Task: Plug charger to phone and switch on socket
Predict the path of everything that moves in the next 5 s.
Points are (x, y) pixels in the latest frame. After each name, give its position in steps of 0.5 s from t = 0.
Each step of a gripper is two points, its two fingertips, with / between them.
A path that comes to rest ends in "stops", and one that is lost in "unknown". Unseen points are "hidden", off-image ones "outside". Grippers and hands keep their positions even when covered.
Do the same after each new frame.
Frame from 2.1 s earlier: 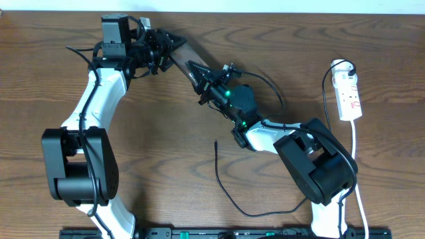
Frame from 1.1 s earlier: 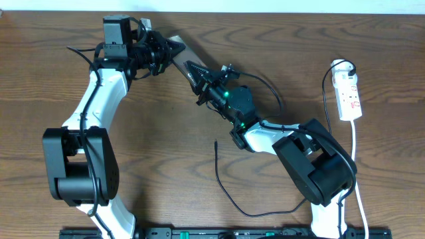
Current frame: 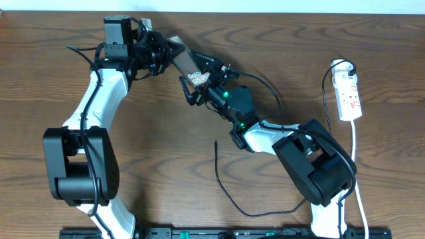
Galaxy smartphone: (188, 62) (141, 51) (133, 54) stops
robot's left gripper: (183, 48)/(183, 47) (130, 37)/(131, 36) stops
robot's right gripper: (191, 53)/(181, 77) (190, 55)/(182, 78) (192, 52)/(198, 71) (197, 66)/(221, 81) (206, 112)/(238, 118) (204, 139)/(236, 143) (208, 150)/(237, 154) (207, 151)/(230, 155) (215, 152)/(224, 153) (218, 152)/(220, 153) (216, 149)/(220, 150)

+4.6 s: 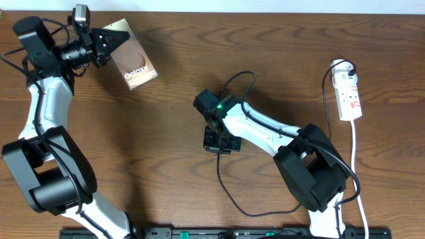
Galaxy smartphone: (130, 54) (130, 54) (130, 54) (130, 54) (125, 52) (123, 51) (123, 51) (128, 49) (133, 49) (138, 50) (141, 53)
black charger cable: (297, 208) (297, 208) (297, 208) (296, 207) (284, 188) (277, 179) (272, 173) (270, 172) stops
robot's left gripper: (129, 37)/(129, 36) (129, 37)/(129, 36) (129, 37)/(129, 36) (129, 37)/(129, 36) (125, 35)/(125, 34) (120, 33)/(120, 33) (122, 33)/(122, 32) (129, 32)/(129, 32) (138, 32)/(138, 32) (141, 33)/(141, 33) (141, 36)/(141, 35)
robot's right gripper: (218, 152)/(220, 152) (217, 149)/(220, 150) (219, 149)/(219, 149) (218, 151)/(218, 151) (179, 132)/(179, 132) (171, 125)/(171, 125) (164, 113)/(164, 113) (163, 109)/(163, 109) (163, 109)/(163, 109) (168, 101)/(168, 101) (168, 102)/(168, 102)

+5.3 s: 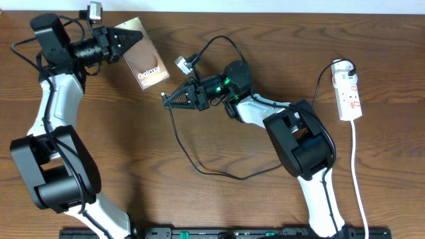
Galaxy smartphone: (142, 53) (150, 55) stops
robot's left gripper: (144, 36)/(144, 36) (151, 38)/(151, 38) (152, 39)/(152, 39) stops
robot's right gripper: (166, 104)/(166, 104) (166, 104)/(166, 104) (167, 102)/(167, 102) (167, 102)/(167, 102) (167, 101)/(167, 101) (167, 102)/(167, 102) (167, 102)/(167, 102) (168, 101)/(168, 101) (169, 100)/(169, 100) (168, 98)/(168, 98) (167, 94)/(167, 94)

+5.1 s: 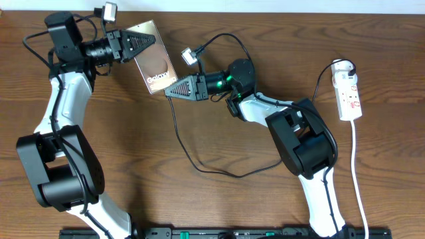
Galaxy smartphone: (152, 56) (153, 58) (134, 62) (130, 95) (131, 121) (134, 126) (145, 122) stops
black charger cable: (268, 168) (268, 168) (256, 166) (257, 173) (257, 186) (258, 187) (267, 189) stops
robot's left gripper: (155, 40)/(155, 40) (156, 41)/(156, 41) (126, 44)/(126, 43) (122, 82)/(123, 81) (122, 111)/(122, 110) (124, 116)/(125, 115) (123, 122)/(131, 111) (123, 126)/(134, 110) (103, 102)/(122, 85) stops
robot's right gripper: (166, 91)/(166, 91) (166, 88)/(165, 85) (174, 83)/(173, 81) (182, 80)/(185, 82) (184, 81)/(187, 82) (184, 81)/(187, 82) (184, 81)/(187, 82) (184, 82)/(188, 85) (193, 90)/(206, 100) (252, 64)/(280, 72) (375, 47)/(405, 67)

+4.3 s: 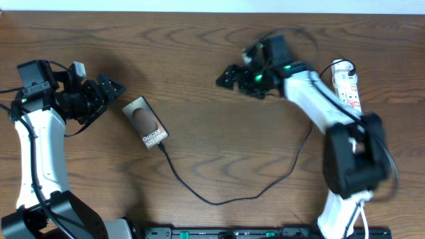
robot's right gripper: (221, 81)/(243, 89) (336, 48)/(365, 65) (380, 55)/(406, 73) (354, 72)/(374, 86) (337, 75)/(357, 84) (336, 75)/(358, 85) (333, 76)/(355, 86) (331, 78)/(354, 88) (331, 78)/(351, 89) (330, 81)/(352, 94) (357, 77)/(387, 94)

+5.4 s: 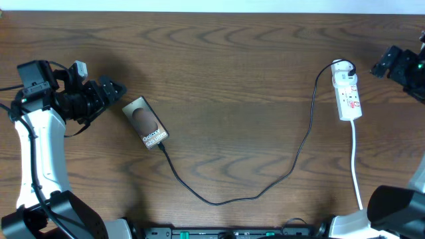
robot's left gripper: (103, 102)/(123, 87) (103, 102)/(123, 87) (102, 101)/(123, 87) (119, 84)/(151, 86) (113, 124)/(148, 129) (112, 136)/(145, 138) stops
robot's right gripper: (374, 69)/(409, 89) (375, 69)/(409, 90) (375, 69)/(409, 90) (375, 69)/(410, 90) (375, 69)/(410, 90) (375, 69)/(410, 90) (375, 69)/(410, 90) (375, 69)/(410, 90) (373, 58)/(407, 78) (321, 64)/(356, 71) (313, 121)/(346, 125)

